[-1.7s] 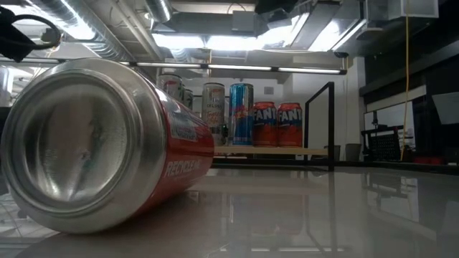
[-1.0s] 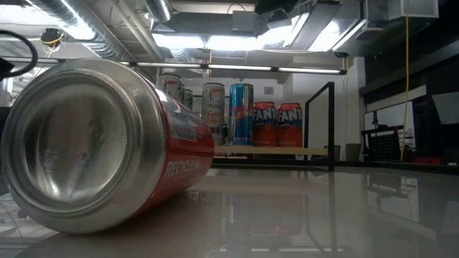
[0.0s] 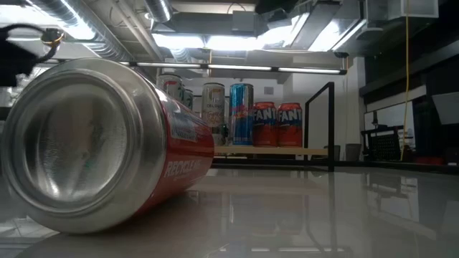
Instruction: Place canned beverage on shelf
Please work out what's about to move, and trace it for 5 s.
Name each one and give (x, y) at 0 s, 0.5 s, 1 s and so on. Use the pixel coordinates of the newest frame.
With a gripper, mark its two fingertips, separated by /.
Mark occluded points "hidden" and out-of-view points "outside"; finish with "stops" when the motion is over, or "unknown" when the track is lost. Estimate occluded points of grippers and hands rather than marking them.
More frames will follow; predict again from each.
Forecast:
white Celsius can: (16, 97) (82, 86) (148, 76) (180, 81) (188, 91) (194, 94) (199, 97) (202, 97) (205, 101) (206, 104) (207, 107)
robot's left gripper: outside (89, 110)/(111, 104) (168, 69)/(187, 61) (174, 68)/(194, 62) (182, 97)/(203, 91) (186, 97)/(208, 93) (188, 97)/(209, 93) (192, 93)/(213, 91) (195, 99)/(216, 97) (197, 106)/(218, 104) (198, 108)/(219, 106)

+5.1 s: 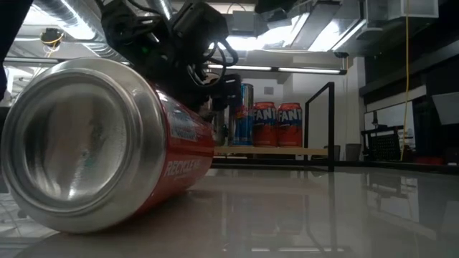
robot's left gripper: (199, 109)/(220, 106) (199, 110)/(222, 107) (199, 108)/(222, 107) (199, 107)/(222, 107) (203, 113)/(226, 112) (204, 112)/(226, 113) (204, 108)/(226, 111) (205, 109)/(228, 112) (202, 108)/(231, 112) (195, 98)/(223, 104) (193, 96)/(222, 102)

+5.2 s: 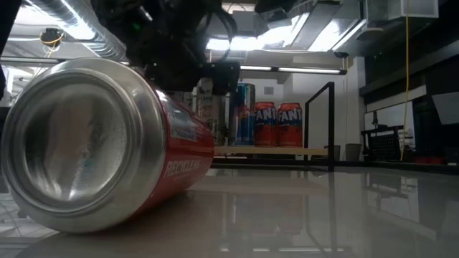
robot's left gripper: (193, 87)/(222, 90) (195, 50)/(222, 55) outside outside (161, 4)/outside outside outside outside (153, 1)/outside stops
robot's right gripper: (259, 2)/(256, 12) (259, 2)/(256, 12) (259, 2)/(256, 12) (259, 2)/(256, 12) outside/(254, 19) outside/(237, 7) outside outside outside outside outside

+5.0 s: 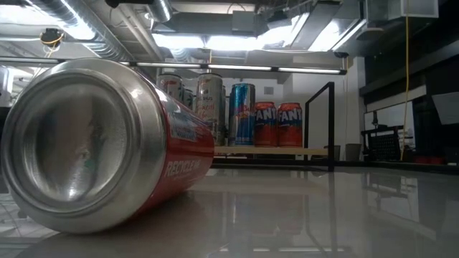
red cola can: (115, 146) (115, 146) (115, 146) (115, 146) (115, 146) (111, 146) (90, 145) (78, 145) (81, 145) (86, 145) (100, 145)
robot's right gripper: outside outside outside/(204, 51) outside/(214, 69) (137, 33)/(246, 109) (103, 58)/(205, 140) (98, 83)/(184, 162) (118, 107)/(204, 174) (121, 109)/(195, 167) (124, 113)/(196, 168) (129, 120)/(195, 169)

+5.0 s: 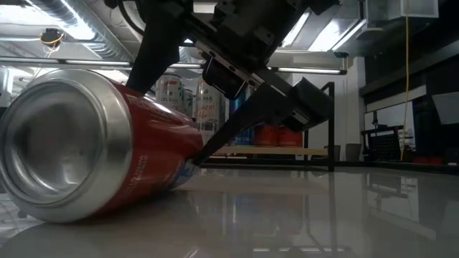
red cola can: (100, 145) (100, 145) (98, 145) (96, 145) (100, 145) (107, 145) (130, 146) (138, 146) (139, 146) (144, 146) (149, 147)
robot's left gripper: outside (70, 48)/outside (83, 108)/(40, 64) (93, 165)/(47, 137) (123, 172)/(87, 148) (133, 165)/(104, 138) (137, 162)/(113, 134) (145, 154)/(127, 124) (141, 148)/(112, 113) (130, 108)/(96, 67) (129, 98)/(94, 57)
robot's right gripper: (129, 120)/(195, 169) (126, 118)/(194, 169) (124, 116)/(191, 168) (120, 114)/(187, 166) (119, 113)/(189, 167) (122, 115)/(190, 168) (130, 122)/(201, 172) (125, 122)/(211, 182) (127, 122)/(214, 182) (140, 132)/(229, 187) (152, 140)/(228, 185)

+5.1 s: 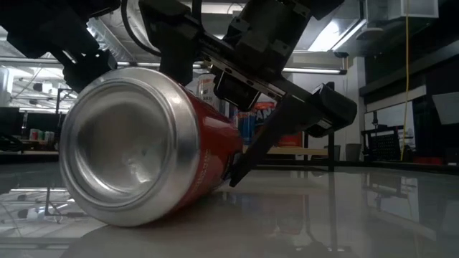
red cola can: (149, 147) (153, 147) (155, 134) (158, 121) (164, 104) (175, 97) (181, 114) (180, 132) (178, 134) (174, 135) (173, 135)
robot's left gripper: (129, 98)/(94, 57) (123, 78)/(83, 34) (108, 74)/(67, 35) (106, 78)/(65, 41) (111, 77)/(74, 45) (115, 76)/(81, 47) (126, 74)/(102, 55) stops
robot's right gripper: (152, 140)/(228, 185) (149, 136)/(211, 177) (145, 125)/(199, 165) (148, 100)/(190, 133) (151, 77)/(191, 99) (160, 69)/(198, 77) (161, 96)/(202, 98) (161, 108)/(202, 108) (157, 114)/(198, 113) (153, 118)/(195, 117) (153, 119)/(194, 118)

